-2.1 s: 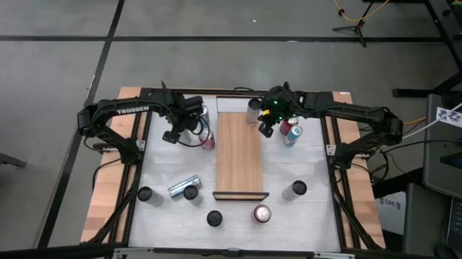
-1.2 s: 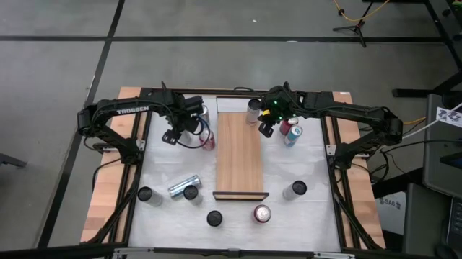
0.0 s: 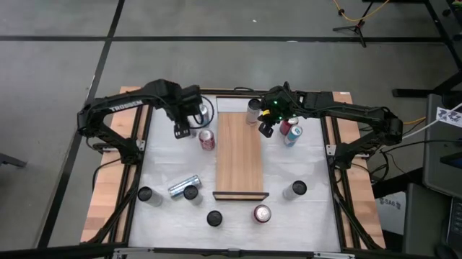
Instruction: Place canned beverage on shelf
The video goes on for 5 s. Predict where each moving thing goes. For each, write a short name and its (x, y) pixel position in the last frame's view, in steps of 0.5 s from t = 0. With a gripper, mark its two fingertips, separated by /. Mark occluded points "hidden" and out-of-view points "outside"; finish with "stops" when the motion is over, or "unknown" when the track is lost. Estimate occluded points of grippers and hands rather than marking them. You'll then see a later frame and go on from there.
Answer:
clear bottle with black cap: (189, 127) (196, 121) (202, 116) (206, 116) (216, 113) (226, 109) (227, 111) stops
robot's left gripper: (184, 117)/(186, 128) (185, 105)/(187, 116) (192, 107)/(193, 118) (200, 110)/(201, 121) (209, 102)/(209, 113) (221, 100)/(221, 112) (223, 103)/(222, 114) stops

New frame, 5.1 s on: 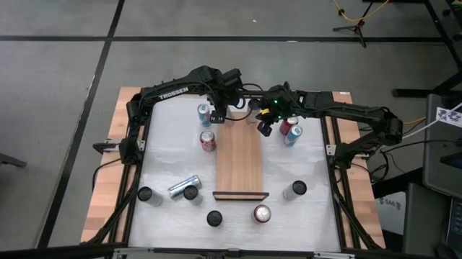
robot's left gripper: (225, 104)/(224, 115) (225, 104)/(224, 115) (225, 104)/(224, 115) (225, 104)/(224, 115) (226, 103)/(225, 115) (226, 103)/(225, 115) (225, 101)/(225, 116) (224, 101)/(224, 116) (224, 101)/(225, 116) (224, 101)/(231, 114) (226, 100)/(237, 111)

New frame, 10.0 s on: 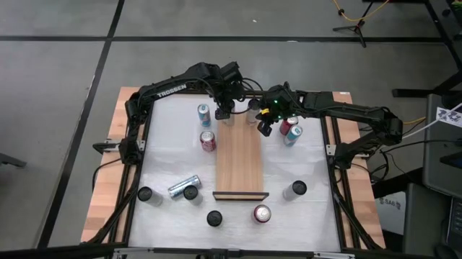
robot's left gripper: (231, 99)/(230, 113) (230, 100)/(230, 114) (221, 91)/(222, 106) (200, 93)/(201, 109) (188, 103)/(191, 117) stops
robot's right gripper: (256, 117)/(256, 117) (256, 118)/(256, 117) (264, 117)/(264, 117) (276, 113)/(276, 113) (271, 117)/(276, 111) (267, 121)/(276, 111) (284, 111)/(300, 110) (286, 112)/(301, 115) (284, 114)/(299, 118) (283, 116)/(297, 121) (284, 117)/(297, 122)

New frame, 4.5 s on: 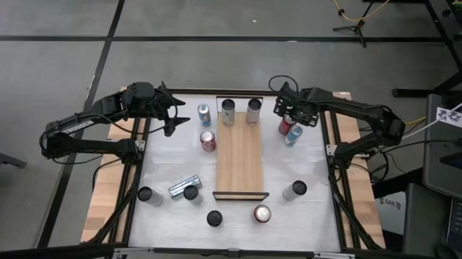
red soda can: (287, 124) (288, 124) (288, 124) (288, 124) (288, 124) (287, 124) (287, 124) (292, 119) (274, 124) (263, 158) (258, 176)
robot's right gripper: (283, 116)/(297, 121) (284, 117)/(297, 122) (283, 118)/(297, 123) (283, 118)/(297, 123) (281, 123)/(295, 127) (281, 123)/(295, 127) (282, 124)/(294, 127) (286, 118)/(299, 117) (274, 120)/(285, 114) (265, 163)/(270, 150) (262, 182)/(263, 167)

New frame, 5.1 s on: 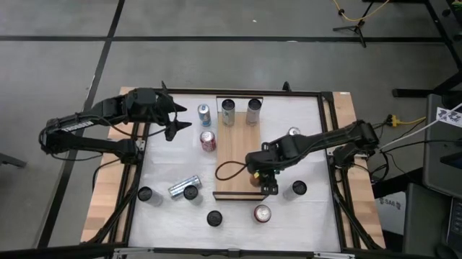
robot's right gripper: (261, 182)/(262, 168) (256, 185)/(256, 171) (254, 185)/(255, 171) (258, 184)/(259, 169) (258, 182)/(258, 168) (256, 184)/(256, 169) (257, 185)/(257, 171) (257, 186)/(257, 172) (257, 188)/(257, 169) (257, 189)/(257, 169) (255, 177)/(257, 156)

